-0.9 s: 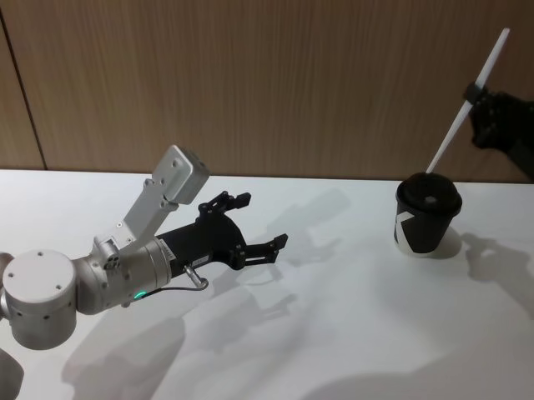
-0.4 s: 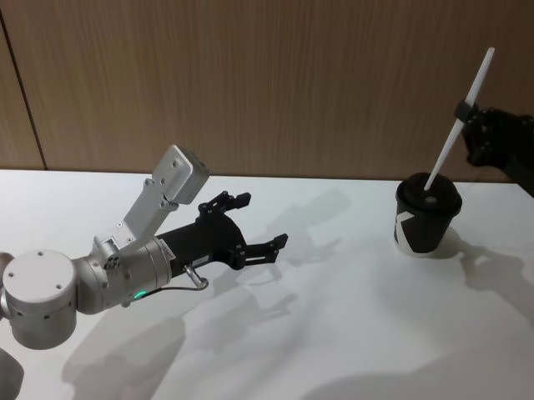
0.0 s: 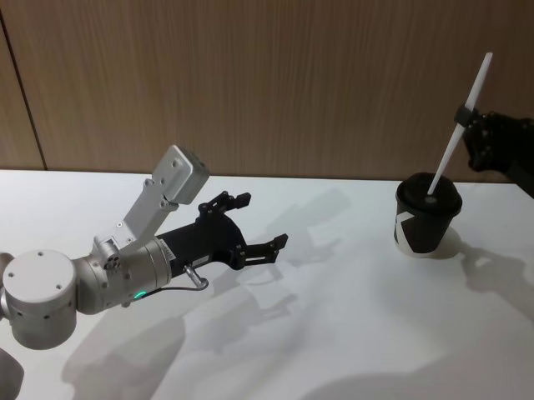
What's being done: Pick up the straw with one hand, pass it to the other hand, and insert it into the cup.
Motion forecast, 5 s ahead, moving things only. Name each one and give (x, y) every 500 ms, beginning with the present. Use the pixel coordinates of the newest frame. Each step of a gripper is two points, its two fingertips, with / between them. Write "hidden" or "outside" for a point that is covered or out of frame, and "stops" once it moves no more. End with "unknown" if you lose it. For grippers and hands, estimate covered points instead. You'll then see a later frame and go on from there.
white straw: (460, 123) (459, 128) (457, 132) (452, 155) (448, 178) (447, 187) stops
robot's left gripper: (250, 197)/(284, 237) (250, 197)/(284, 237) (250, 197)/(284, 237) (250, 197)/(284, 237) (250, 197)/(284, 237) (250, 197)/(284, 237) (250, 197)/(284, 237) (250, 197)/(284, 237) (246, 185)/(282, 225) (236, 147)/(278, 183) (236, 119)/(281, 153)
robot's right gripper: (460, 109)/(462, 108) (459, 114)/(461, 113) (458, 117)/(460, 117) (458, 121)/(460, 120) (448, 124)/(464, 116) (437, 129)/(474, 111) (434, 131)/(478, 110) (436, 129)/(481, 106) (439, 122)/(487, 95) (428, 142)/(474, 113) (408, 169)/(450, 139)

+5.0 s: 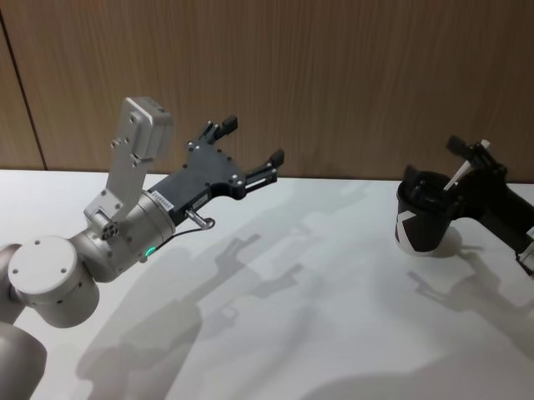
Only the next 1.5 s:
robot's left gripper: (236, 119)/(281, 153) (244, 113)/(289, 147) stops
robot's right gripper: (408, 169)/(450, 139) (396, 181)/(437, 151) (394, 183)/(434, 153) (393, 184)/(433, 153)

